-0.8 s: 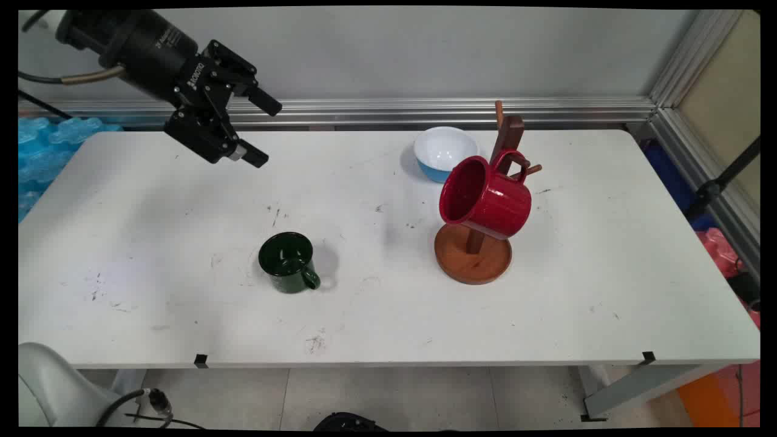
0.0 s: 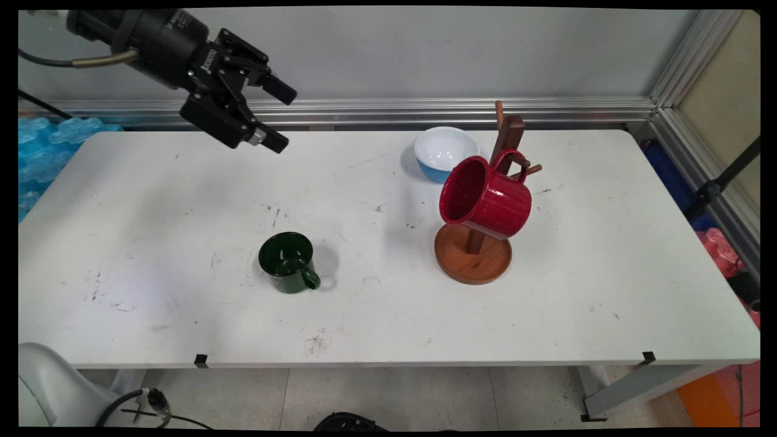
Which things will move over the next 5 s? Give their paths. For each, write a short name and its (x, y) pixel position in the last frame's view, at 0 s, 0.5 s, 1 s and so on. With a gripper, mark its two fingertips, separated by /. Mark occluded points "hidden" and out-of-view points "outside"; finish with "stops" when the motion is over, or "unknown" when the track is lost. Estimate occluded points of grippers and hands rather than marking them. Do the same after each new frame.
red mug: (486, 195) (486, 195) (486, 195) (486, 195) (486, 195) (486, 195) (486, 195) (486, 195) (490, 184) stops
black robot gripper: (284, 147)/(293, 98) (334, 157)/(335, 109) (383, 172)/(377, 124) (431, 195)/(420, 143) (467, 216)/(450, 168) (501, 236)/(478, 194) (512, 239)/(486, 202) (512, 224)/(496, 206) (508, 204)/(499, 196) stops

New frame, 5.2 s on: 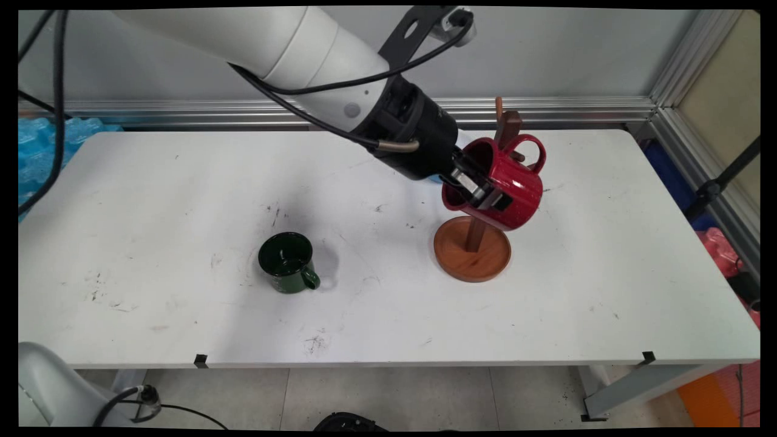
red mug: (494, 182) (496, 190) (474, 186) (429, 171) (381, 153) (334, 135) (304, 134) (299, 158) (296, 181) (299, 195) (304, 200)
black robot gripper: (507, 204)/(500, 197) (510, 214)/(502, 205) (485, 210)/(478, 202) (434, 194)/(430, 186) (385, 175)/(382, 168) (336, 157)/(334, 150) (304, 156)/(303, 150) (296, 180)/(296, 174) (291, 203)/(292, 197) (292, 217)/(294, 211) (297, 223)/(299, 215)

